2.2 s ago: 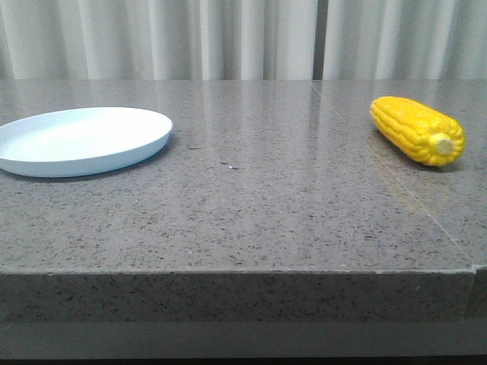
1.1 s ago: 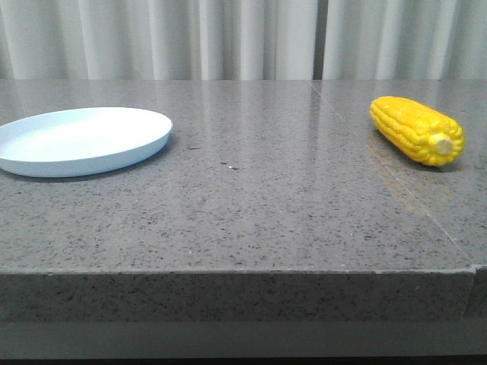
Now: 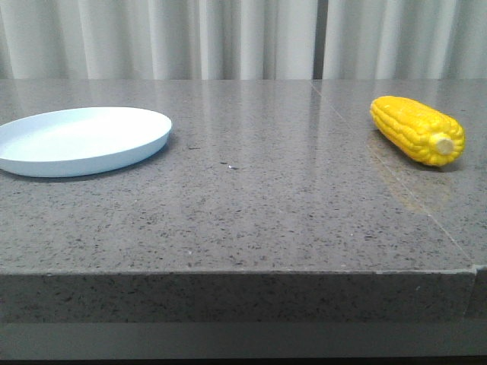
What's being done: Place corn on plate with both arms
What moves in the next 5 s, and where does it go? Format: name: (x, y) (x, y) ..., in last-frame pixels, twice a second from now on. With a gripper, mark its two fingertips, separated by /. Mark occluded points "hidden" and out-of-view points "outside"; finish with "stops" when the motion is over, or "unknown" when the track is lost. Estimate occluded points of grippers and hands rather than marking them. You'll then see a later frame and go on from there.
light blue plate: (81, 141) (81, 141) (81, 141) (81, 141) (81, 141) (92, 133) (110, 119) (138, 103) (194, 117) (224, 145) (224, 145)
robot's left gripper: outside outside outside outside outside outside/(20, 121) outside/(0, 114) (55, 44)/(56, 44) (148, 91)/(150, 91) (94, 21)/(124, 21) outside

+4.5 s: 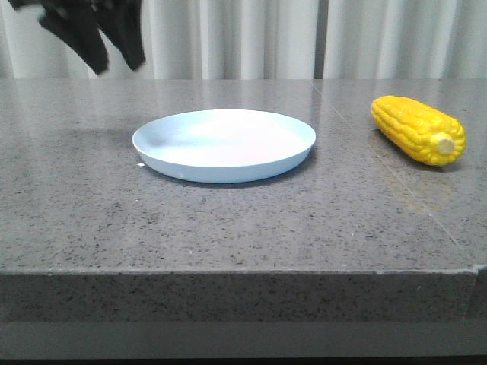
yellow corn cob: (418, 131) (418, 131) (418, 131) (418, 131) (418, 131) (418, 131) (418, 131) (407, 109) (394, 84) (286, 57) (247, 82)
robot's left gripper: (94, 21)/(124, 21) outside outside stops
robot's right gripper: outside outside outside outside outside outside (428, 69)/outside (410, 109)/(457, 121) (400, 87)/(435, 101) (273, 14)/(307, 34) (222, 104)/(256, 118)

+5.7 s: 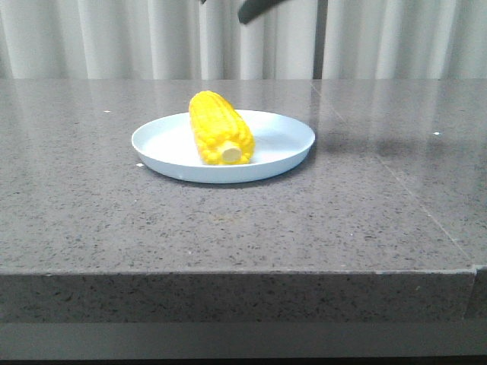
robot's right gripper: outside/(250, 9) outside outside outside stops

